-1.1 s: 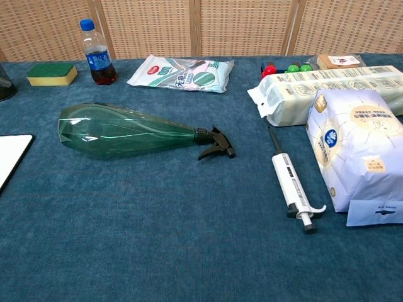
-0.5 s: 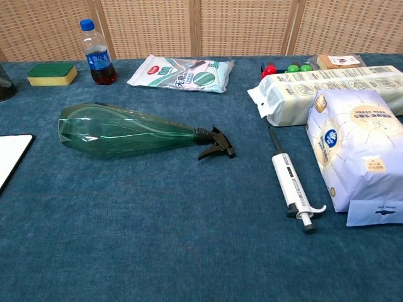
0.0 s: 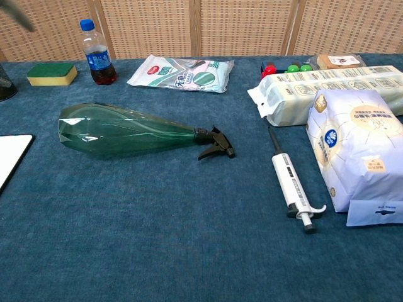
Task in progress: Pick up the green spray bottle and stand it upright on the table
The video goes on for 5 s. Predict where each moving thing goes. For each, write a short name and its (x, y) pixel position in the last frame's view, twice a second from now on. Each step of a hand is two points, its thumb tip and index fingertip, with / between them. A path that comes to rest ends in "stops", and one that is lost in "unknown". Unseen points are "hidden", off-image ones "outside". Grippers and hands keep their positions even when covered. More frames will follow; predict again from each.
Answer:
green spray bottle: (134, 131) (134, 131) (134, 131) (134, 131) (131, 138) (124, 131) (123, 100) (91, 66) (83, 78) (75, 96) (61, 123)
five-fingered robot hand: (0, 74)/(32, 30) (100, 106)/(128, 65) (177, 137)/(198, 103) (188, 150)/(206, 119) (187, 145)/(193, 128) (183, 123)/(184, 106) (166, 57)/(158, 41) (100, 0)/(98, 0) (68, 0)/(71, 0) (61, 27)/(61, 5) (51, 62)/(44, 33)

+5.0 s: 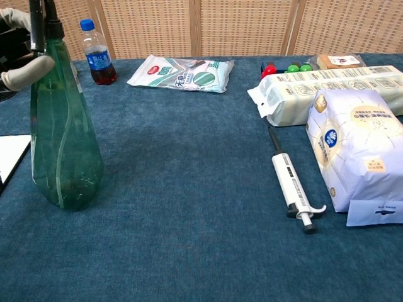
green spray bottle: (62, 123) (46, 127) (37, 131) (32, 134) (28, 138) stops
five-fingered robot hand: (52, 62)/(45, 33) (28, 73)/(32, 47) (10, 82)/(25, 56) (1, 87)/(17, 55) (0, 93)/(9, 50) (0, 93)/(2, 46) outside outside outside outside outside

